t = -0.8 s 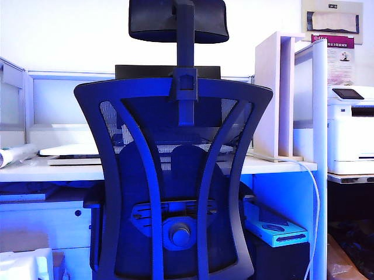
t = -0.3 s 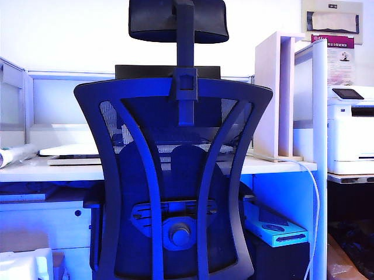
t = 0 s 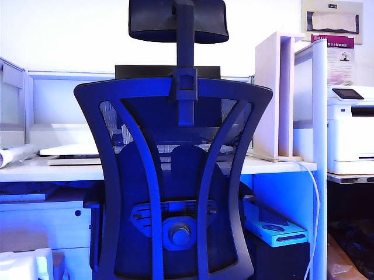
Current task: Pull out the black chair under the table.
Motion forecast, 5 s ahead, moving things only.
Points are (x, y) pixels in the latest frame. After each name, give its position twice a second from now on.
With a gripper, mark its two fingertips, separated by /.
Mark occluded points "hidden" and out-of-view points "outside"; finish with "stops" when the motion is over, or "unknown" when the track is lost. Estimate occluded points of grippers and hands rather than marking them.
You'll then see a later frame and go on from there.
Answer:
black mesh office chair: (174, 156) (174, 156) (174, 156) (174, 156) (174, 156) (174, 156) (174, 156) (174, 157) (175, 159) (186, 163) (196, 167)
robot's right gripper: outside outside outside outside/(258, 4) outside/(220, 19) (169, 27)/(197, 45) (177, 30)/(190, 36) (175, 30)/(189, 37) (164, 18)/(178, 24) (185, 0)/(199, 8) outside

